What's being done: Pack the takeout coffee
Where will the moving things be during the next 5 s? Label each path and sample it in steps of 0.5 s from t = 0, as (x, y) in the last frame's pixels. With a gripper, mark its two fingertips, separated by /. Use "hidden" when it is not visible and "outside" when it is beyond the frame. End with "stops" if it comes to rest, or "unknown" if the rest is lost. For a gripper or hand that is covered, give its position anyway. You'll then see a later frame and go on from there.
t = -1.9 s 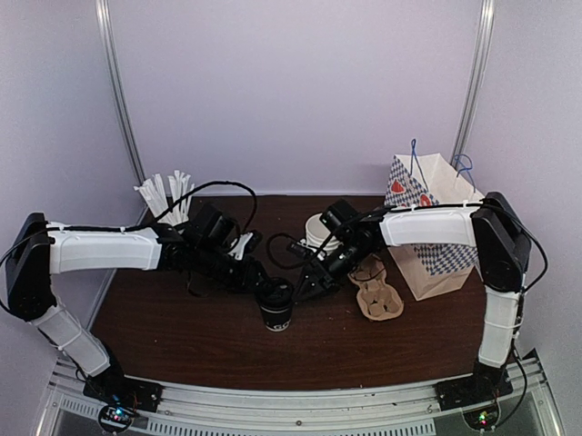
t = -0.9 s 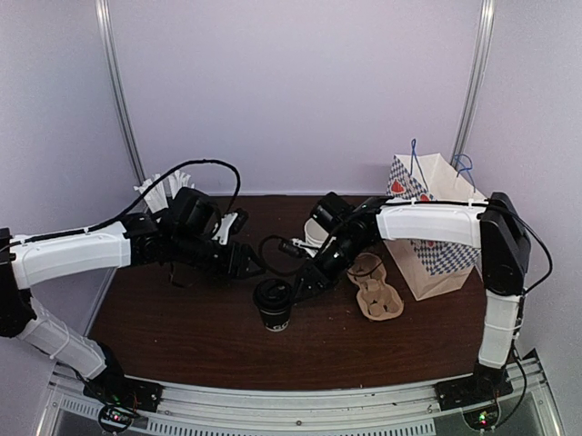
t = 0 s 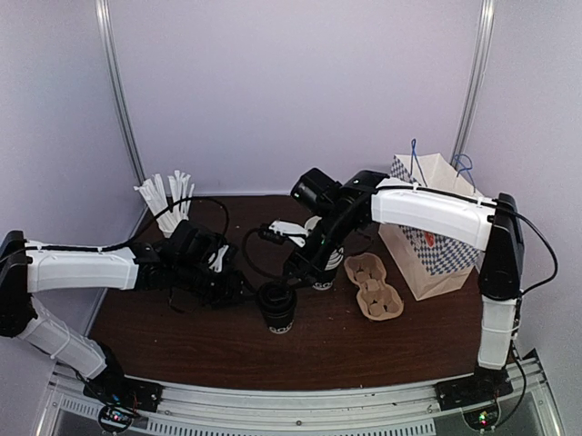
black lidded coffee cup: (277, 306) (279, 308) (274, 309) (274, 309) (274, 309) (276, 311) (278, 312) (281, 315) stops
robot's left gripper: (244, 301)/(257, 296) (248, 300)/(260, 295) (259, 286)/(271, 281) (253, 280)/(270, 276) (243, 287)/(260, 282) (254, 298)/(269, 292) (260, 300)/(274, 296) (270, 303)/(280, 300) stops
robot's right gripper: (284, 290)/(295, 272) (281, 304)/(291, 282) (289, 323)/(297, 306) (292, 320)/(300, 308) (294, 303)/(301, 295) (287, 312)/(294, 305) (293, 324)/(300, 320) (316, 311)/(323, 308) (300, 308)/(307, 308) (301, 311)/(304, 312) (301, 315)/(305, 316)

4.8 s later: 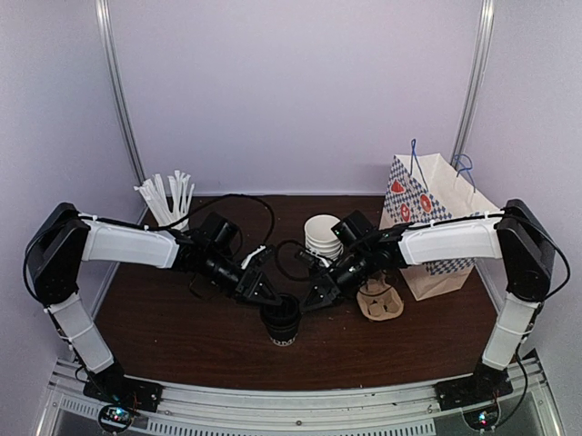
robot's left gripper: (272, 306)/(280, 304) (270, 305)/(278, 303) (264, 285)/(277, 285) (248, 277)/(263, 277) (232, 302)/(247, 299) (242, 302)/(255, 297) (248, 302)/(259, 297) (246, 304)/(257, 299) (247, 307)/(257, 303) (246, 303)/(256, 300) (253, 265)/(268, 264)
robot's right gripper: (300, 314)/(303, 314) (299, 316)/(302, 316) (298, 314)/(306, 308) (298, 299)/(304, 289) (302, 307)/(308, 299) (298, 311)/(305, 303) (294, 320)/(302, 314) (290, 313)/(297, 309) (290, 320)/(296, 319) (289, 320)/(295, 319) (290, 318)/(298, 312)

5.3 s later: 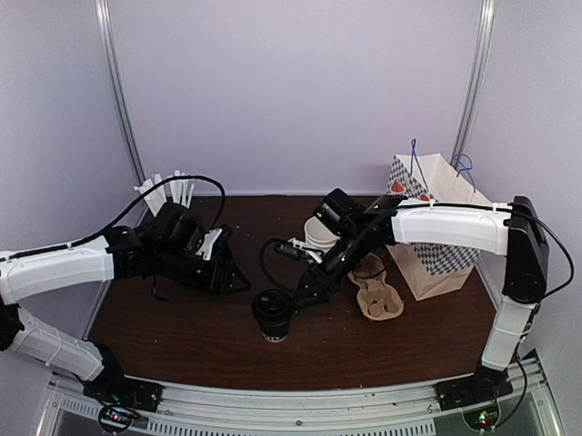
black lidded coffee cup: (273, 314) (273, 314) (269, 307) (265, 306) (264, 305) stops
robot's left gripper: (231, 287)/(250, 287) (245, 322)/(263, 325) (243, 303)/(262, 305) (240, 307)/(259, 310) (237, 302)/(256, 305) (239, 294)/(256, 297) (232, 285)/(248, 291) (217, 298)/(234, 293) (229, 296)/(244, 289) (225, 297)/(239, 289) (226, 305)/(240, 296)
robot's right gripper: (293, 308)/(299, 298) (282, 313)/(289, 304) (292, 323)/(297, 314) (292, 320)/(297, 312) (283, 304)/(290, 293) (282, 307)/(290, 296) (281, 302)/(289, 290) (284, 290)/(289, 287) stops

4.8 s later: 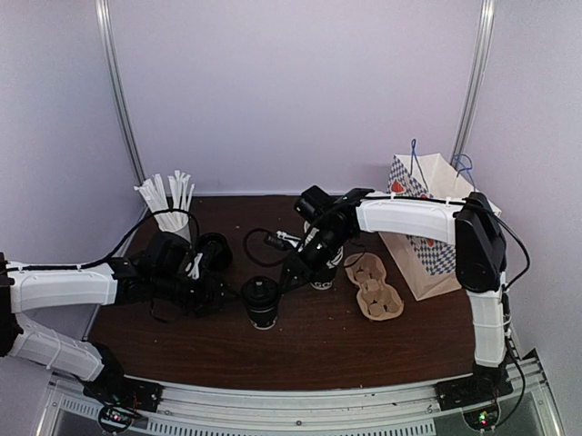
robot's left gripper: (226, 306)/(239, 297) (228, 303)/(241, 294) (232, 305)/(244, 295) (233, 304)/(243, 297) (235, 297)/(246, 291) (234, 294)/(245, 290) (227, 290)/(239, 288) (231, 290)/(242, 287) (229, 292)/(241, 289) (232, 293)/(243, 290) (224, 288)/(239, 285)
robot's right gripper: (280, 292)/(286, 290) (280, 292)/(287, 289) (280, 292)/(287, 290) (280, 295)/(286, 294) (280, 297)/(288, 296) (279, 297)/(288, 295) (280, 287)/(288, 285) (273, 300)/(282, 298) (269, 304)/(278, 304) (275, 307)/(280, 308) (271, 298)/(280, 297)

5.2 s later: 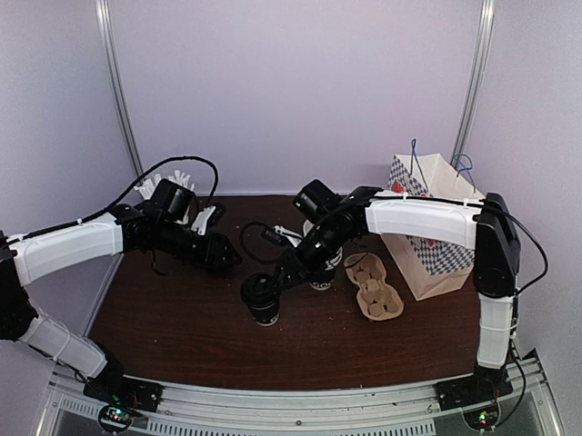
black lidded coffee cup: (262, 299) (263, 299) (264, 299) (264, 300) (264, 299) (264, 298) (223, 289) (170, 284) (166, 290) stops
robot's left gripper: (225, 263)/(241, 261) (231, 254)/(253, 263) (239, 256)/(266, 275) (240, 266)/(266, 285) (247, 277)/(272, 299) (250, 279)/(272, 299) (202, 265)/(227, 281) (154, 274)/(181, 280) (142, 254)/(175, 261) (196, 234)/(221, 241) (277, 221)/(299, 223)
robot's right gripper: (273, 289)/(284, 285) (303, 246)/(306, 233) (393, 219)/(400, 206) (405, 229)/(414, 215) (405, 226)/(415, 212) (404, 226)/(416, 213) (404, 225)/(415, 212) (405, 220)/(416, 207) (404, 220)/(415, 208) (376, 231)/(383, 215) (368, 233)/(378, 217)

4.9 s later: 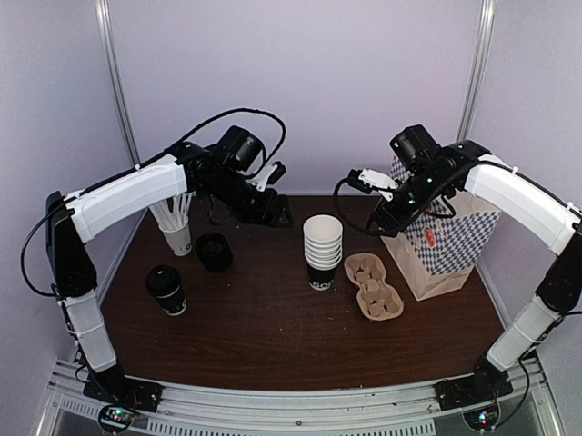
stack of paper cups: (323, 251) (321, 252) (311, 248) (282, 232) (261, 222) stops
robot's left gripper: (269, 222)/(292, 224) (301, 226)/(314, 226) (299, 224)/(299, 224) (261, 205)/(262, 205) (238, 199)/(253, 198) (221, 175)/(246, 173) (214, 185)/(239, 187) (216, 192)/(239, 196) (278, 225)/(296, 236) (293, 256)/(314, 266) (244, 248)/(269, 256)
robot's right gripper: (367, 232)/(376, 216) (377, 236)/(387, 218) (376, 238)/(387, 220) (379, 238)/(390, 220) (390, 223)/(403, 207) (457, 164)/(479, 155) (459, 190)/(477, 185) (466, 177)/(467, 177) (464, 180)/(477, 176) (413, 233)/(417, 221) (383, 298)/(383, 295)

